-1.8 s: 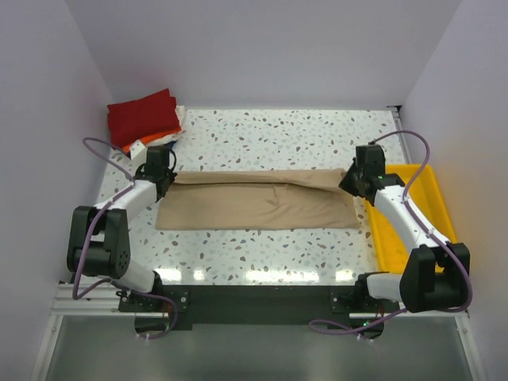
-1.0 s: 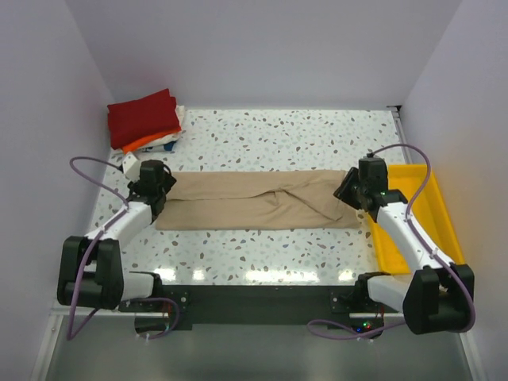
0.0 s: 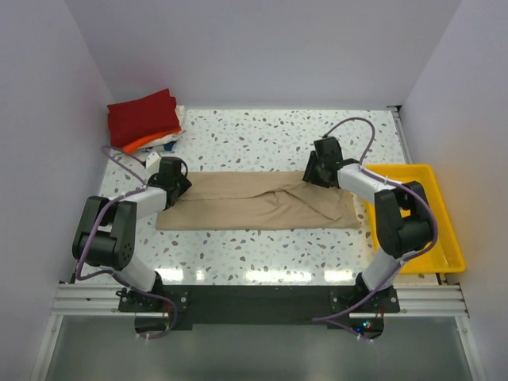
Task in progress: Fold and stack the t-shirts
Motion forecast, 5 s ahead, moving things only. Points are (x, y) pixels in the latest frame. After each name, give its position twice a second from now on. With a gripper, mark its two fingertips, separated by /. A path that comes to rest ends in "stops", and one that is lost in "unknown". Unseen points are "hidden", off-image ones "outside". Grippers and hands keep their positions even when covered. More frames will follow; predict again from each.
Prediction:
robot's left gripper: (176, 190)/(184, 183) (176, 189)/(184, 182) (176, 189)/(184, 182) (176, 189)/(184, 182) (176, 189)/(184, 182) (177, 188)/(185, 182) (183, 184)/(191, 178) (203, 192)/(209, 189) (209, 204)/(213, 203) (226, 214)/(229, 214) (257, 224)/(266, 223)
robot's right gripper: (306, 179)/(315, 181) (303, 180)/(308, 181) (304, 184)/(304, 184) (291, 203)/(291, 203) (283, 204)/(288, 205) (289, 194)/(297, 195) (286, 209)/(293, 209) (302, 196)/(310, 198) (308, 200)/(315, 202) (299, 170)/(306, 171) (285, 145)/(293, 146)

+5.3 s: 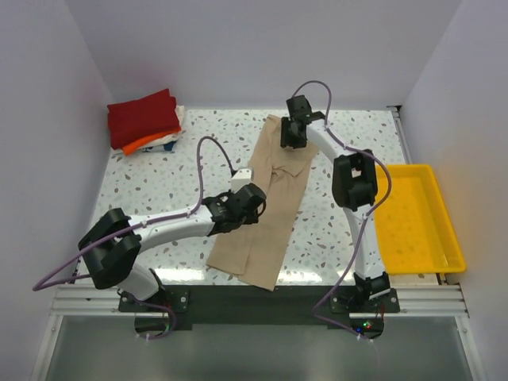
tan t-shirt: (267, 203) (271, 204) (278, 201) (280, 194) (279, 191) (276, 193) stops
robot's left gripper: (246, 213)/(255, 213) (242, 240)/(247, 240) (260, 243)/(266, 244) (262, 231)/(270, 232) (258, 239)/(266, 240) (255, 242)/(263, 243) (250, 242)/(256, 243) (236, 252)/(240, 253) (229, 253)/(239, 255) (227, 261)/(236, 264) (230, 262)/(238, 265)
robot's right gripper: (284, 146)/(293, 147) (282, 148)/(292, 149) (278, 151)/(287, 152) (271, 138)/(281, 139) (268, 136)/(281, 137) (272, 130)/(286, 131) (285, 154)/(300, 157) (295, 203)/(310, 207) (296, 242)/(311, 245) (300, 267)/(315, 270) (299, 274)/(311, 278)

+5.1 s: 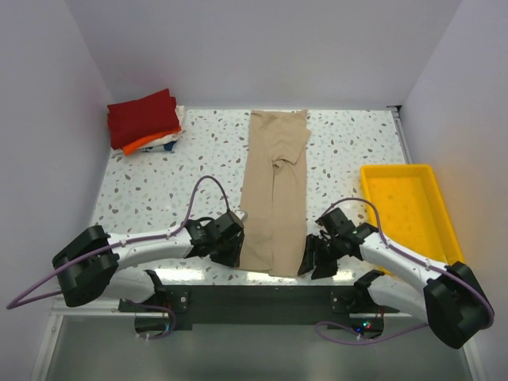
tan t-shirt: (274, 194) (274, 194) (273, 194) (274, 183) (275, 171) (275, 164) (275, 162) stops
robot's left gripper: (230, 262)/(238, 265) (237, 264)/(238, 264) (236, 268)/(236, 268) (250, 231)/(250, 231) (258, 190)/(258, 190) (253, 167)/(253, 167) (249, 166)/(249, 166) (247, 163)/(250, 162) (252, 153)/(252, 153) (266, 155)/(266, 155) (260, 158)/(260, 158)
robot's right gripper: (298, 273)/(310, 277) (298, 272)/(305, 275) (302, 274)/(302, 274) (292, 229)/(292, 229) (292, 185)/(293, 185) (298, 169)/(298, 170) (302, 167)/(302, 167) (300, 164)/(302, 165) (295, 153)/(302, 158) (274, 155)/(278, 157) (280, 158)/(283, 160)

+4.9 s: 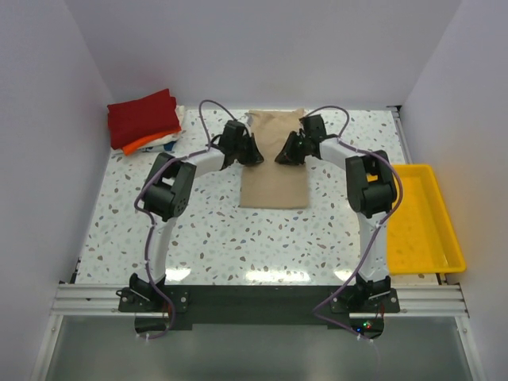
robot's left gripper: (262, 159)/(262, 159) (258, 158)/(258, 158) (254, 159)/(255, 159) (246, 149)/(251, 148) (243, 160)/(248, 158) (241, 164)/(245, 162) (232, 161)/(240, 159) (225, 204)/(235, 201) (233, 209)/(242, 207) (241, 207)/(248, 205) (245, 208)/(245, 208)
robot's right gripper: (277, 159)/(280, 161) (288, 156)/(290, 159) (293, 156)/(295, 159) (298, 150)/(301, 153) (297, 180)/(300, 183) (299, 202)/(302, 206) (302, 200)/(305, 204) (306, 204)/(312, 209) (304, 209)/(311, 214) (301, 206)/(306, 210) (301, 209)/(302, 209)

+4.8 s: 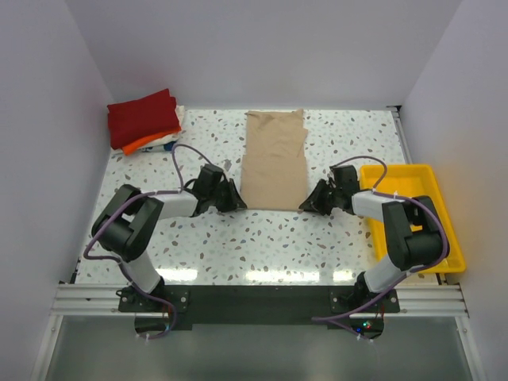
tan t-shirt: (275, 160) (273, 170) (273, 196) (273, 197) (273, 187) (274, 183) (274, 178) (271, 171) (268, 167) stops
robot's left gripper: (244, 207)/(246, 207) (242, 218)/(243, 218) (241, 247)/(242, 247) (241, 243)/(241, 243) (242, 202)/(242, 202) (243, 175)/(243, 174) (244, 155)/(244, 155) (241, 148)/(241, 148) (224, 133)/(231, 129) (250, 139)/(250, 139) (246, 146)/(247, 146)
robot's right gripper: (300, 207)/(302, 209) (304, 216)/(304, 216) (313, 238)/(313, 238) (317, 239)/(317, 239) (312, 204)/(312, 204) (307, 174)/(307, 174) (305, 154)/(305, 154) (297, 144)/(299, 145) (298, 133)/(308, 140) (284, 139)/(286, 140) (288, 143)/(290, 145)

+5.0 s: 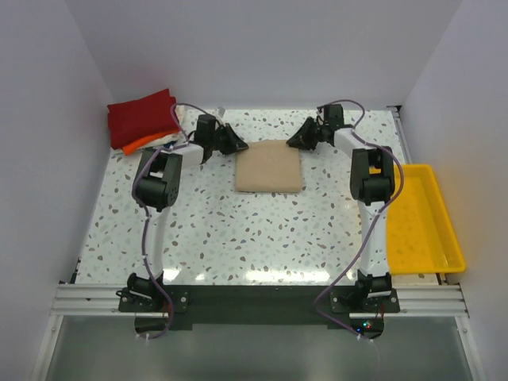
tan t-shirt: (268, 167) (268, 167) (268, 167) (268, 167) (268, 167) (268, 167) (266, 165) (244, 149) (210, 122) (190, 102) (181, 90)
robot's left gripper: (246, 146)/(247, 146) (239, 137)/(245, 134) (238, 138)/(243, 135) (232, 149)/(241, 143) (227, 161)/(240, 155) (236, 161)/(247, 157) (247, 161)/(247, 161) (222, 135)/(223, 135) (189, 105)/(189, 105) (174, 85)/(174, 85) (163, 77)/(164, 77)
robot's right gripper: (288, 143)/(290, 145) (290, 135)/(294, 139) (265, 156)/(269, 160) (263, 185)/(267, 189) (263, 175)/(267, 179) (265, 163)/(269, 167) (266, 165)/(270, 169) (276, 177)/(281, 179) (280, 186)/(286, 188) (278, 191)/(284, 194) (278, 192)/(283, 194)

